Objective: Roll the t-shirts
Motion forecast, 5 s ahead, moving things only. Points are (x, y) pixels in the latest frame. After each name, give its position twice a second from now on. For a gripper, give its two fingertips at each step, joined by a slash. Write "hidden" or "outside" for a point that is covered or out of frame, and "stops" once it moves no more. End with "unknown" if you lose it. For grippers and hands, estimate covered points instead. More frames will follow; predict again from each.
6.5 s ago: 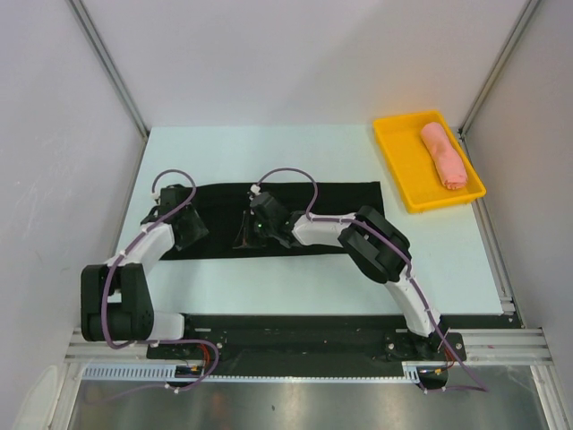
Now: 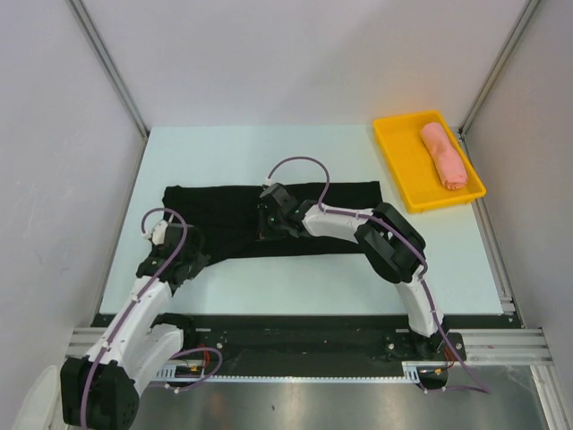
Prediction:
robot's left gripper: (203, 262)/(203, 262) (191, 263)/(191, 263) (190, 246)/(190, 246) (192, 224)/(192, 224) (189, 216)/(189, 216) (190, 214)/(190, 214) (190, 215)/(190, 215) (184, 216)/(190, 212) (185, 236)/(194, 227) (183, 242)/(197, 226) (192, 224)/(212, 204)
robot's right gripper: (258, 238)/(258, 238) (252, 246)/(252, 246) (248, 241)/(249, 241) (247, 218)/(252, 219) (252, 228)/(266, 228) (237, 227)/(252, 220) (237, 231)/(245, 226) (243, 217)/(243, 217) (248, 222)/(248, 222) (262, 211)/(279, 207) (331, 186)/(352, 188)

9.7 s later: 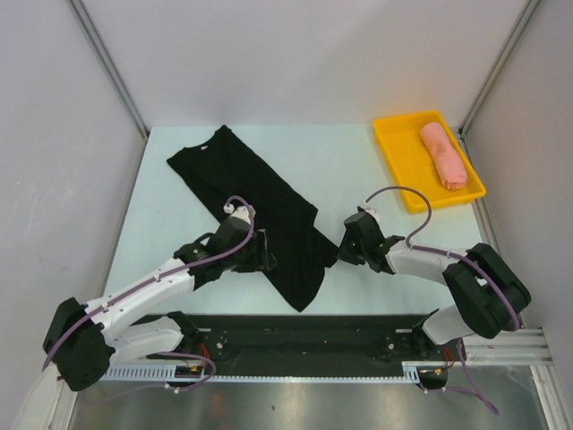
robot's left gripper: (255, 262)/(274, 261) (272, 276)/(288, 277) (287, 279)/(299, 281) (285, 287)/(298, 290) (234, 245)/(252, 238) (236, 220)/(250, 213) (256, 201)/(266, 196) (258, 192)/(268, 189) (255, 197)/(263, 194) (254, 197)/(260, 195) (255, 196)/(257, 195)
robot's right gripper: (337, 254)/(339, 255) (371, 254)/(376, 256) (342, 268)/(351, 269) (336, 274)/(342, 275) (337, 271)/(337, 271) (334, 282)/(334, 282) (338, 268)/(355, 271) (333, 272)/(349, 275) (335, 276)/(345, 277) (330, 273)/(342, 273) (332, 274)/(337, 273)

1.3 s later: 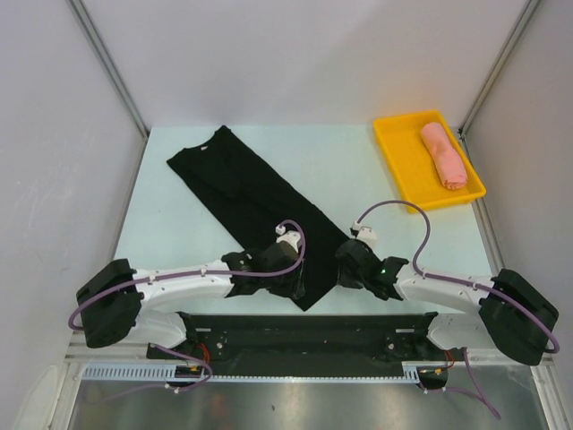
robot's left gripper: (291, 288)/(303, 291) (255, 260)/(274, 257) (228, 231)/(245, 222) (252, 206)/(262, 201) (259, 194)/(269, 190) (256, 196)/(265, 192) (254, 198)/(261, 195) (255, 196)/(258, 195) (256, 195)/(256, 195) (251, 196)/(251, 196) (248, 185)/(259, 182)
robot's right gripper: (336, 277)/(342, 277) (336, 271)/(338, 272) (334, 277)/(334, 277) (332, 280)/(345, 280) (338, 268)/(354, 272) (334, 275)/(345, 277) (332, 277)/(343, 277) (330, 274)/(342, 272) (334, 275)/(334, 275) (336, 282)/(337, 282) (346, 255)/(361, 256)

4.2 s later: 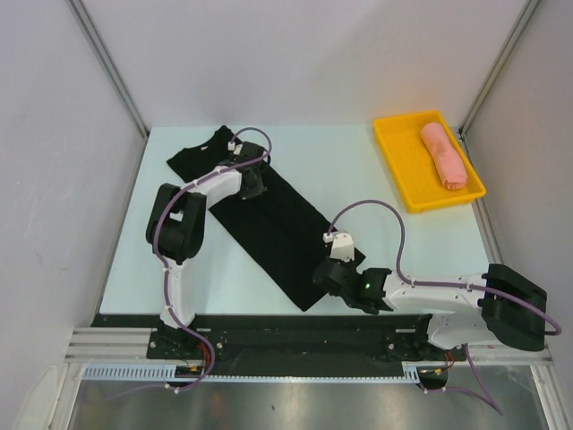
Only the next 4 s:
robot's left gripper: (255, 195)/(255, 195) (251, 195)/(251, 195) (263, 189)/(277, 187) (288, 286)/(305, 296) (302, 304)/(315, 314) (304, 306)/(312, 313) (313, 308)/(313, 308) (325, 310)/(325, 310) (305, 290)/(305, 290)
robot's right gripper: (334, 277)/(334, 277) (335, 283)/(343, 281) (355, 249)/(369, 253) (357, 261)/(369, 267) (358, 259)/(365, 263) (357, 258)/(362, 261) (366, 259)/(366, 259) (376, 258)/(376, 258) (356, 239)/(356, 239)

